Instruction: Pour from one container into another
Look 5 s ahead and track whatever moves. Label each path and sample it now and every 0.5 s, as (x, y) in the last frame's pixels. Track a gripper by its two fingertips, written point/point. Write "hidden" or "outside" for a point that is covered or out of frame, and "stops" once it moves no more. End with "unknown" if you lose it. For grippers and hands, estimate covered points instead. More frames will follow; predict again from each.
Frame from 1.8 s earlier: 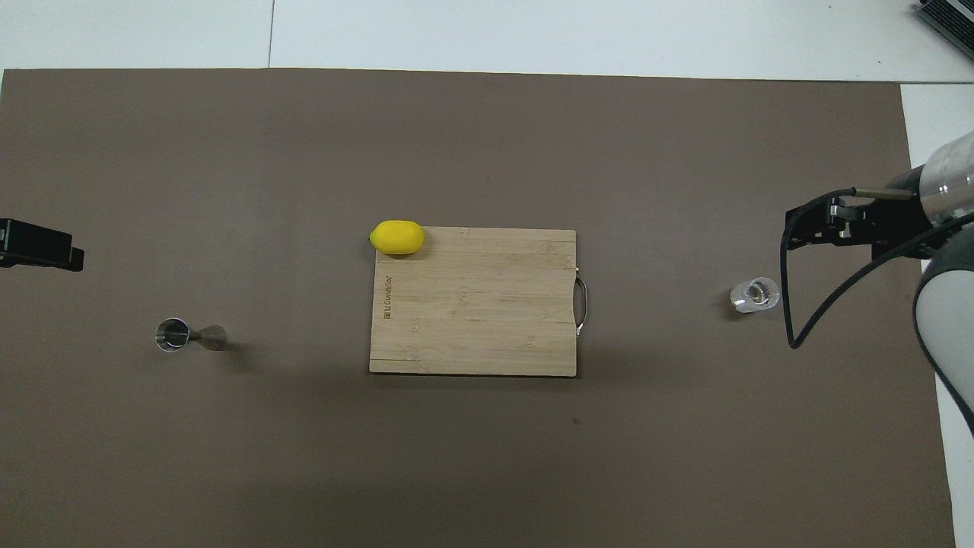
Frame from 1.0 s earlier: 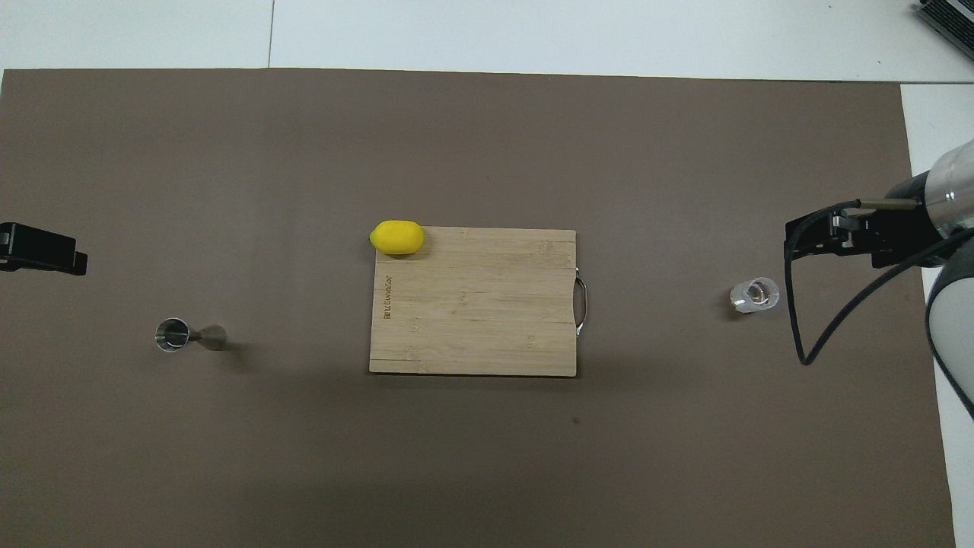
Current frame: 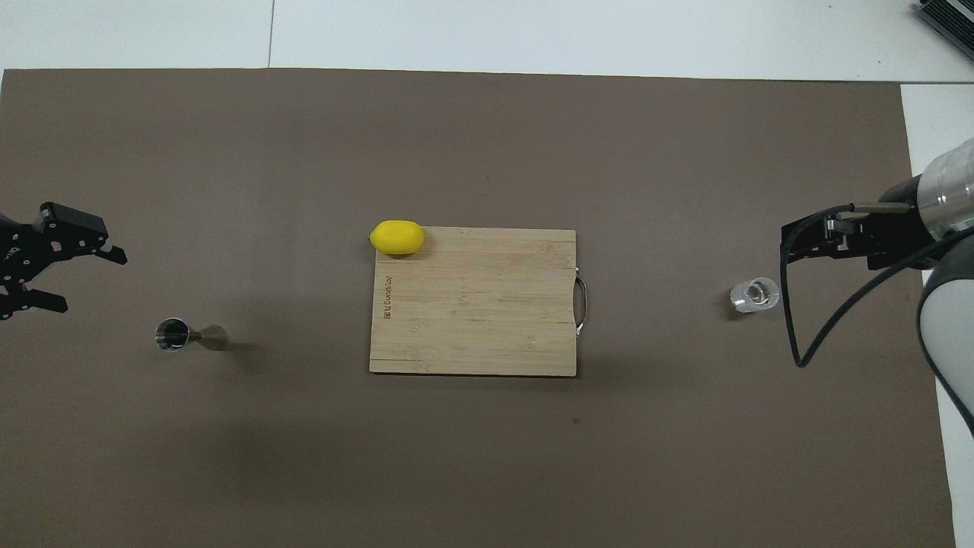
metal jigger: (189, 335) (189, 335) (189, 335) (189, 335) (189, 335) (189, 335) (190, 333) (191, 331) (221, 288) (312, 246) (434, 254)
robot's left gripper: (119, 257)/(63, 303) (118, 270)/(117, 333) (115, 299)/(130, 356) (140, 306)/(153, 364) (156, 302)/(171, 359) (166, 302)/(182, 358) (172, 300)/(187, 352) (181, 308)/(191, 338) (204, 259)/(212, 292) (311, 209)/(320, 244) (449, 223)/(462, 256)
robot's right gripper: (869, 260)/(787, 254) (888, 256)/(806, 248) (895, 243)/(817, 228) (891, 272)/(826, 227) (872, 296)/(841, 234) (840, 308)/(824, 251) (797, 317)/(785, 265) (765, 326)/(755, 275) (750, 326)/(742, 275) stops

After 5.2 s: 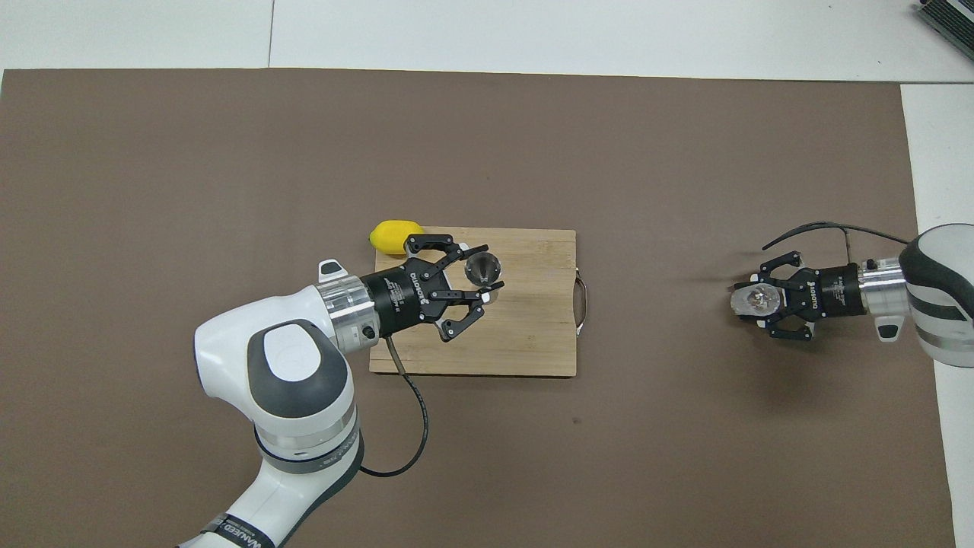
metal jigger: (482, 272) (518, 256) (533, 261) (540, 270) stops
small clear glass: (755, 300) (756, 300) (748, 281) (710, 268) (669, 262) (629, 257) (590, 254) (559, 266) stops
robot's left gripper: (485, 246)/(498, 278) (520, 232)/(533, 262) (537, 238)/(549, 268) (542, 246)/(554, 276) (530, 235)/(552, 289) (523, 211)/(548, 269) (461, 164)/(485, 229) (354, 137)/(369, 204) (250, 117)/(245, 182) (198, 132)/(160, 184) (141, 206)/(73, 224)
robot's right gripper: (740, 317)/(736, 287) (741, 315)/(737, 287) (731, 299)/(728, 270) (692, 288)/(689, 256) (652, 285)/(649, 253) (618, 282)/(616, 250) (585, 277)/(585, 244) (564, 285)/(559, 253) (578, 276)/(568, 244) stops

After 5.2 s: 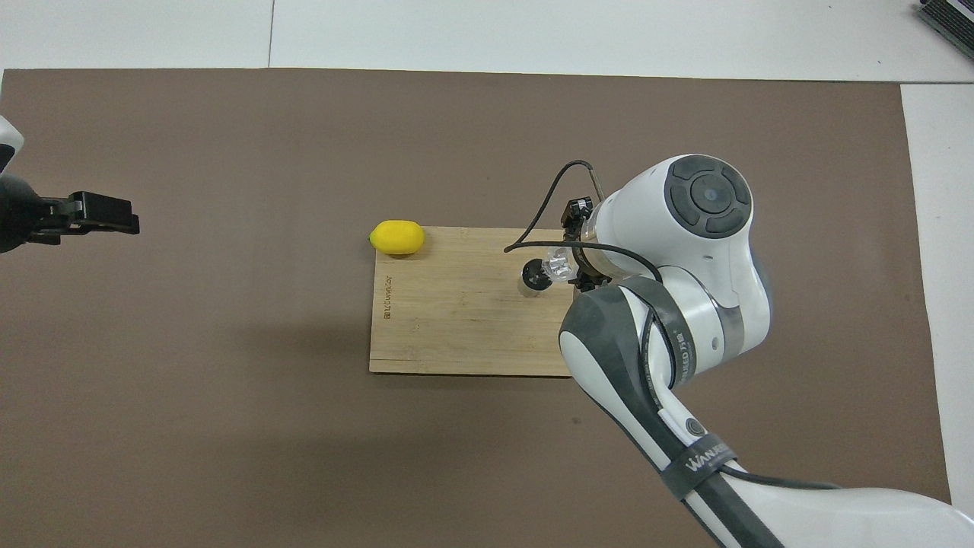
small clear glass: (562, 265) (572, 253) (628, 250) (688, 268) (725, 284) (732, 288) stops
robot's left gripper: (131, 224)/(56, 234) (135, 250)/(53, 253) (93, 261)/(6, 268) stops
robot's right gripper: (573, 278)/(565, 246) (573, 275)/(569, 243) (620, 273)/(618, 242) (687, 286)/(683, 258) (714, 303)/(709, 275) (741, 309)/(734, 258) (805, 304)/(788, 248) (783, 300)/(734, 265) (791, 280)/(727, 266) (860, 256)/(781, 248) (866, 261)/(785, 254)

